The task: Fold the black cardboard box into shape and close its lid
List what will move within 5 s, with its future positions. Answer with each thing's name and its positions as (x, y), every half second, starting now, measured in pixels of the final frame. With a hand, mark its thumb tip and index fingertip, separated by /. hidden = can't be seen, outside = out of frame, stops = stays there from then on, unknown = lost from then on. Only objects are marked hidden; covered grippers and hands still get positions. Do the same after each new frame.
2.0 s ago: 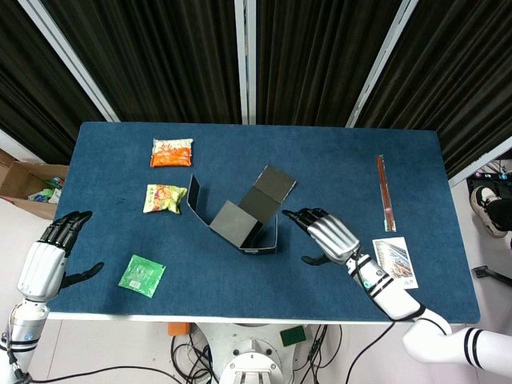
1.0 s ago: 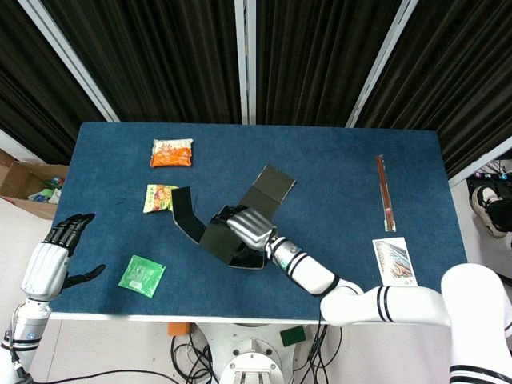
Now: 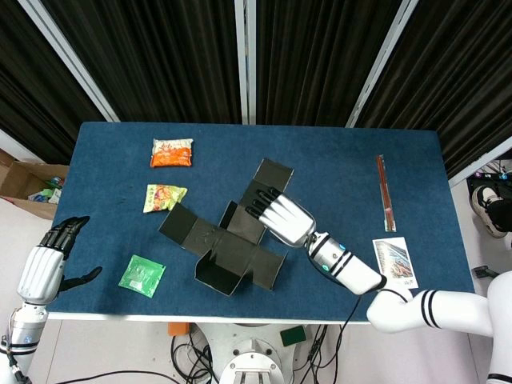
black cardboard box: (231, 234) (233, 231) (237, 223) (238, 222) (238, 222) (238, 222) (238, 222) (238, 222) (234, 220) (231, 219) (229, 218)
left robot hand: (102, 268)/(89, 217) (100, 269)/(87, 219) (99, 270)/(86, 219) (99, 270)/(86, 219) (104, 270)/(91, 218) (103, 269)/(90, 218) (102, 269)/(90, 218) (102, 268)/(89, 216) (127, 251)/(122, 199) (153, 239)/(157, 191) (173, 241)/(179, 190)
right robot hand: (262, 229)/(246, 209) (261, 231)/(249, 216) (258, 237)/(247, 224) (258, 233)/(243, 212) (283, 218)/(269, 188) (278, 214)/(264, 185) (274, 216)/(263, 190) (272, 217)/(261, 192) (274, 227)/(259, 193) (271, 229)/(256, 193) (268, 228)/(252, 193)

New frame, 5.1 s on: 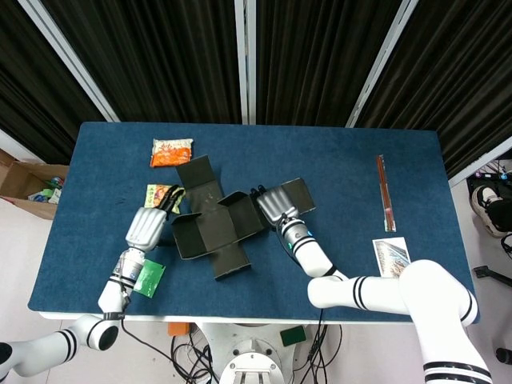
black cardboard box: (229, 218) (232, 218) (229, 218) (225, 221) (220, 222) (216, 215) (207, 204) (198, 192) (200, 198) (202, 202) (207, 206)
left robot hand: (176, 242)/(183, 190) (206, 248)/(207, 195) (214, 254)/(216, 202) (216, 258)/(214, 212) (217, 258)/(210, 218) (208, 251)/(200, 213) (194, 238)/(184, 205) (183, 225)/(171, 198) (190, 234)/(177, 202) (195, 242)/(187, 201) (201, 247)/(194, 205)
right robot hand: (267, 227)/(251, 193) (250, 222)/(233, 192) (239, 226)/(221, 199) (233, 232)/(214, 207) (230, 230)/(204, 206) (250, 221)/(225, 188) (272, 215)/(252, 170) (269, 212)/(260, 161) (235, 212)/(218, 168) (232, 223)/(207, 185) (235, 239)/(213, 217)

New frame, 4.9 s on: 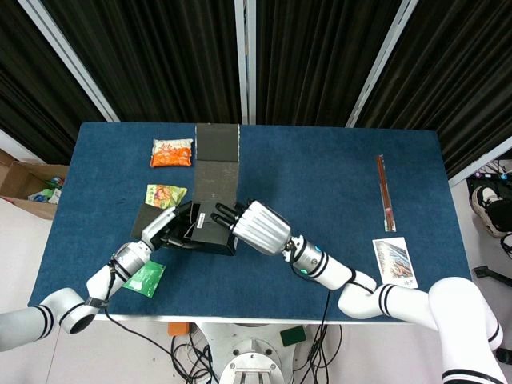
black cardboard box: (206, 205) (212, 209) (218, 215) (219, 216) (219, 216) (219, 215) (219, 215) (220, 215) (219, 215) (218, 212) (214, 206)
left robot hand: (199, 246)/(193, 204) (207, 250)/(199, 208) (213, 258)/(207, 216) (213, 259)/(208, 215) (214, 260)/(208, 215) (214, 259)/(209, 215) (214, 257)/(209, 214) (215, 257)/(210, 214) (214, 257)/(209, 214) (212, 254)/(207, 212) (210, 249)/(203, 207)
right robot hand: (234, 238)/(211, 215) (237, 245)/(218, 226) (240, 250)/(226, 235) (240, 252)/(225, 240) (239, 253)/(225, 241) (239, 254)/(224, 238) (240, 252)/(229, 239) (241, 254)/(230, 242) (240, 254)/(229, 242) (242, 251)/(228, 236) (245, 243)/(229, 218)

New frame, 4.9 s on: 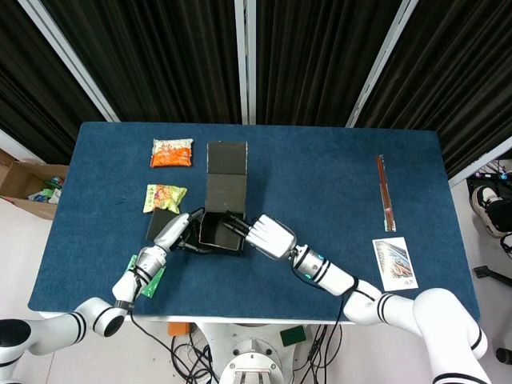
black cardboard box: (215, 208) (209, 196) (208, 192) (209, 192) (206, 191) (224, 179) (241, 166) (242, 162) (237, 185) (234, 189) (233, 193)
left robot hand: (210, 251)/(204, 209) (208, 242)/(197, 201) (209, 239)/(196, 198) (208, 240)/(197, 198) (206, 238)/(194, 196) (198, 234)/(186, 184) (162, 232)/(150, 185) (167, 246)/(165, 210) (187, 223)/(185, 190) (198, 224)/(203, 194) (209, 228)/(220, 205)
right robot hand: (242, 242)/(222, 223) (257, 246)/(257, 199) (240, 243)/(249, 193) (226, 241)/(240, 192) (223, 239)/(236, 195) (230, 228)/(253, 188) (246, 210)/(274, 174) (250, 209)/(278, 174) (242, 233)/(266, 194) (240, 242)/(259, 200) (238, 247)/(255, 203)

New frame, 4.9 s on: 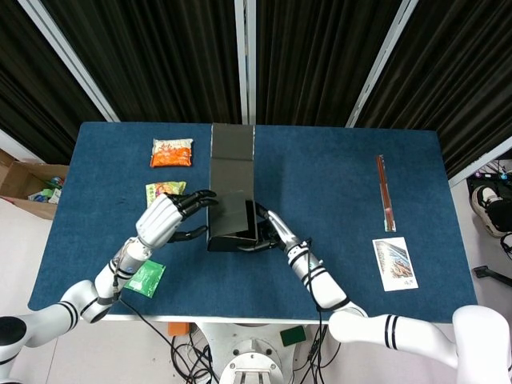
black cardboard box: (232, 193) (235, 194) (234, 200) (235, 203) (238, 204) (238, 204) (237, 202) (237, 196) (236, 192) (237, 193) (240, 195)
left robot hand: (207, 227)/(218, 202) (214, 233)/(228, 217) (216, 247)/(234, 231) (217, 253)/(236, 238) (220, 253)/(236, 241) (222, 253)/(234, 243) (220, 251)/(231, 241) (210, 247)/(224, 234) (194, 242)/(210, 223) (192, 249)/(200, 207) (201, 250)/(204, 197)
right robot hand: (238, 247)/(254, 203) (242, 246)/(257, 203) (246, 248)/(256, 204) (248, 251)/(256, 207) (252, 253)/(259, 209) (253, 254)/(259, 210) (251, 253)/(257, 208) (248, 246)/(258, 203) (244, 241)/(256, 196) (247, 245)/(256, 196) (262, 244)/(269, 188)

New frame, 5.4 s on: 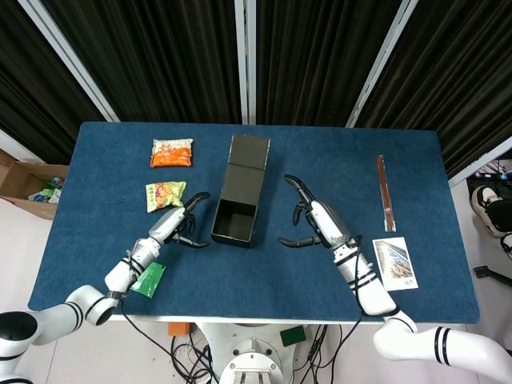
black cardboard box: (241, 195) (243, 196) (246, 195) (245, 196) (240, 224) (236, 230) (229, 230) (229, 236) (225, 237) (221, 238) (221, 238)
left robot hand: (209, 244)/(210, 194) (223, 245)/(222, 197) (229, 241)/(225, 200) (230, 250)/(222, 204) (227, 250)/(228, 204) (218, 242)/(223, 199) (210, 243)/(216, 197) (211, 251)/(208, 206) (197, 256)/(198, 209) (180, 258)/(187, 207) (165, 250)/(172, 198)
right robot hand: (278, 239)/(285, 176) (282, 238)/(290, 177) (292, 233)/(304, 181) (282, 209)/(298, 171) (236, 206)/(243, 170) (238, 223)/(235, 175) (234, 230)/(229, 177) (229, 237)/(222, 184) (234, 241)/(221, 189) (238, 244)/(220, 193) (236, 242)/(217, 195)

